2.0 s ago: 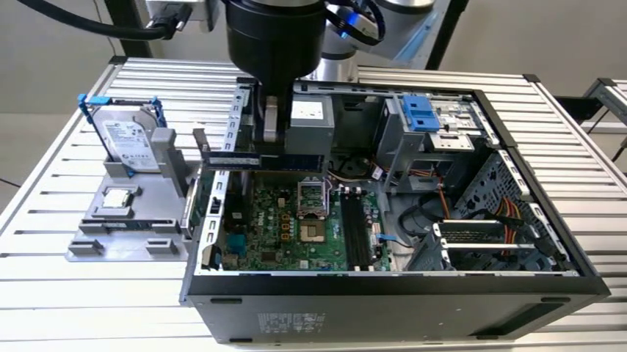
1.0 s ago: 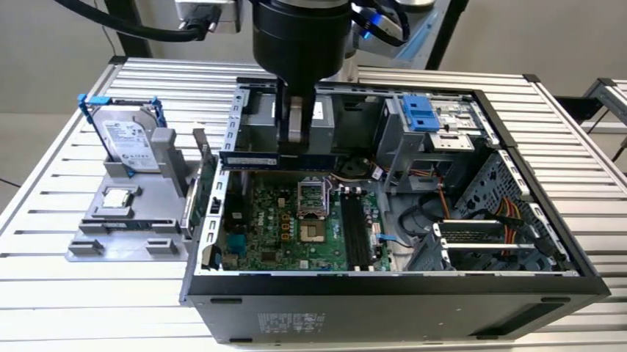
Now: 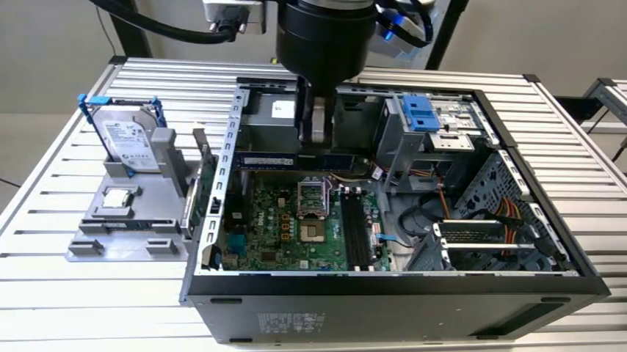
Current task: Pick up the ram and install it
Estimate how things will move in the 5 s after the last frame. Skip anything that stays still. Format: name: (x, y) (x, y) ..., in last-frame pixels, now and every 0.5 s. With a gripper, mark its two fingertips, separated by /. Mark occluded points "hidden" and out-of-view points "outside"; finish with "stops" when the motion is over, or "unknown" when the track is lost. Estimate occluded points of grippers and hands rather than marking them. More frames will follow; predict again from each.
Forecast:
RAM stick: (295, 162) (303, 162) (310, 162) (317, 162) (325, 162) (330, 162) (336, 162) (342, 162) (348, 163) (354, 163) (361, 163)
gripper: (305, 163)/(305, 163) (313, 163)/(313, 163) (320, 164)/(320, 164) (327, 164)/(327, 164) (333, 164)/(333, 164) (339, 164)/(339, 164) (345, 164)/(345, 164) (350, 164)/(350, 164) (356, 164)/(356, 164) (362, 164)/(362, 164) (368, 164)/(368, 164)

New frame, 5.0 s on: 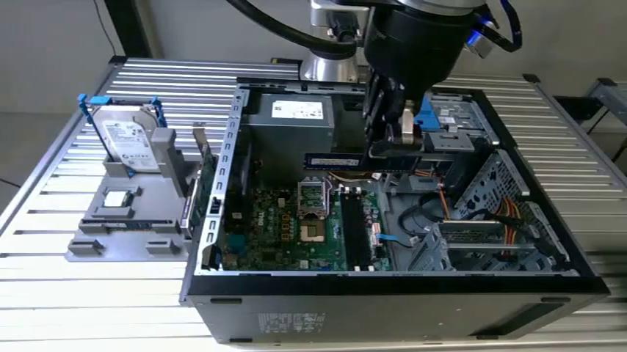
RAM stick: (361, 163) (367, 163) (372, 163) (373, 161) (373, 158) (373, 153) (373, 148) (374, 143) (375, 138) stops
gripper: (368, 164)/(368, 164) (374, 164)/(374, 164) (379, 164)/(379, 164) (380, 163)/(380, 163) (379, 160)/(379, 160) (380, 154)/(380, 154) (380, 148)/(380, 148) (380, 143)/(380, 143) (381, 138)/(381, 138) stops

